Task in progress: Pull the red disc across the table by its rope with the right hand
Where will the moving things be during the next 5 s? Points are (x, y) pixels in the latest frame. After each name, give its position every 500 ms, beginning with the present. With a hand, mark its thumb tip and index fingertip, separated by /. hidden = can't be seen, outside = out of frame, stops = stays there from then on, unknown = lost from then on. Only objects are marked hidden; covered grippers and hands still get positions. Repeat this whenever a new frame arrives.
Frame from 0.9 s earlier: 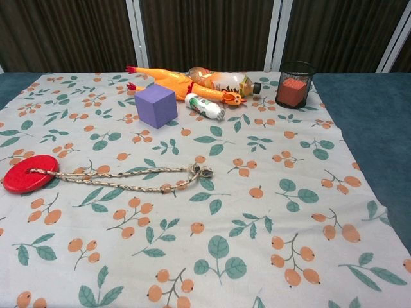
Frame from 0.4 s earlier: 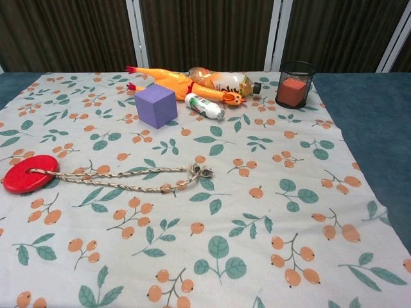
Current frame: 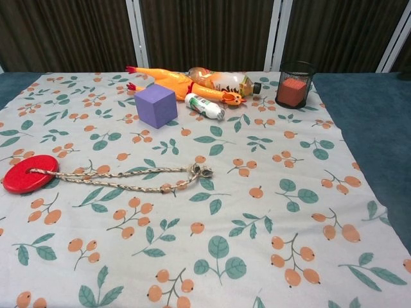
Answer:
red disc: (31, 174) (31, 174) (31, 174) (31, 174) (32, 174) (45, 176) (87, 180) (177, 182) (277, 178) (289, 177) (289, 177)
braided rope loop: (128, 178) (128, 178) (128, 178) (128, 178) (129, 179) (140, 179) (185, 169) (274, 152) (352, 152) (359, 150) (350, 148)
five-fingered robot hand: outside (301, 175)/(241, 107) (253, 203)/(194, 151) (232, 217)/(179, 169) (231, 218)/(183, 175) (234, 205)/(215, 181) (253, 165)/(262, 159) (332, 136)/(344, 132) outside outside (343, 117)/(338, 94)

